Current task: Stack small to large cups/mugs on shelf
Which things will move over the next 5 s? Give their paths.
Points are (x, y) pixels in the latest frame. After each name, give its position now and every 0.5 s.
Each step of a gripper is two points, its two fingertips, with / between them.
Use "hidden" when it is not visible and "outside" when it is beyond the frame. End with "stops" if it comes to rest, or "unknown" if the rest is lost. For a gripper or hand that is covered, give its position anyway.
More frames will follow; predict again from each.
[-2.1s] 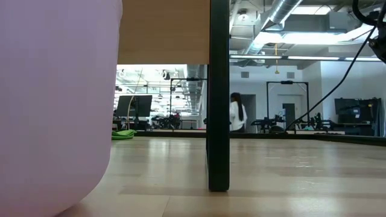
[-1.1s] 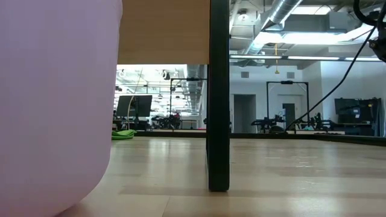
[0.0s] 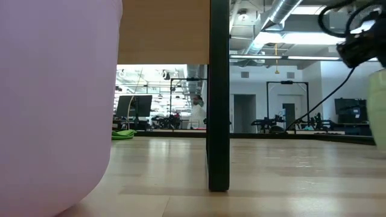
green and white striped mug: (385, 109) (352, 80) (293, 75) (229, 89) (191, 94) (191, 115) (187, 117) stops
robot's left gripper: (104, 48)/(102, 45) (104, 48)/(102, 45) (103, 51)/(101, 48) (102, 49)/(98, 45) (101, 47)/(97, 43) (100, 50)/(96, 46) (100, 52)/(95, 48) (99, 52)/(95, 49) (99, 53)/(95, 49) stops
robot's right gripper: outside (351, 81)/(351, 82) (294, 74)/(294, 75) (232, 84)/(232, 84) (195, 91)/(195, 91) (195, 109)/(196, 110) (192, 112)/(192, 112) (191, 112)/(192, 113) (191, 112)/(192, 113) (193, 111)/(194, 112) (191, 93)/(192, 94)

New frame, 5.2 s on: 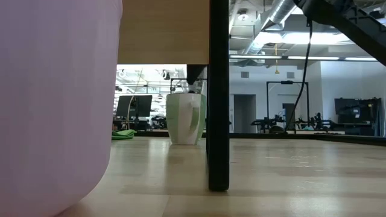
robot's left gripper: (98, 56)/(94, 53) (98, 56)/(94, 53) (98, 56)/(94, 52) (98, 56)/(93, 51) (98, 56)/(93, 51) (98, 56)/(93, 51) (98, 56)/(93, 51) (101, 44)/(97, 38) (101, 27)/(97, 20) (133, 29)/(130, 23) (162, 29)/(161, 23)
robot's right gripper: (190, 83)/(191, 85) (198, 54)/(199, 56) (224, 15)/(224, 18) outside (261, 14)/(261, 17) (276, 33)/(275, 36) (279, 48)/(278, 50) (281, 66)/(279, 67) (281, 71)/(280, 73) stops

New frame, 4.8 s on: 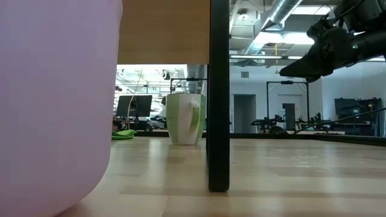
robot's left gripper: (151, 29)/(149, 23) (171, 44)/(172, 40) (178, 69)/(180, 66) (180, 74)/(182, 71) (183, 71)/(184, 68) (185, 69)/(186, 66) (183, 72)/(184, 69) (183, 82)/(184, 80) (184, 88)/(186, 85) (181, 88)/(183, 86) (180, 89)/(182, 87)
robot's right gripper: (281, 72)/(280, 74) (283, 76)/(281, 78) (283, 78)/(282, 79) (283, 78)/(282, 79) (283, 78)/(282, 79) (286, 83)/(284, 84) stops

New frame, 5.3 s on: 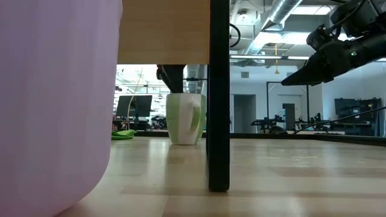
robot's left gripper: (181, 91)/(183, 89) (179, 96)/(181, 93) (178, 97)/(181, 94) (180, 94)/(183, 90) (176, 92)/(179, 90) (176, 92)/(179, 90) (175, 98)/(178, 96) (176, 98)/(179, 95) (177, 100)/(180, 98) (181, 99)/(184, 97) (184, 99)/(187, 97)

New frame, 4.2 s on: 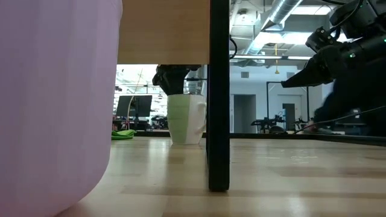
green and white striped mug: (186, 119) (186, 119) (186, 119) (186, 119) (185, 118) (183, 117) (177, 105) (168, 80) (152, 52) hidden hidden
robot's left gripper: (179, 100)/(182, 98) (183, 99)/(186, 97) (184, 99)/(187, 97) (181, 99)/(184, 97) (182, 98)/(182, 98) (182, 99)/(183, 98) (177, 87)/(177, 87) (170, 65)/(170, 65) (154, 32)/(154, 32) outside outside

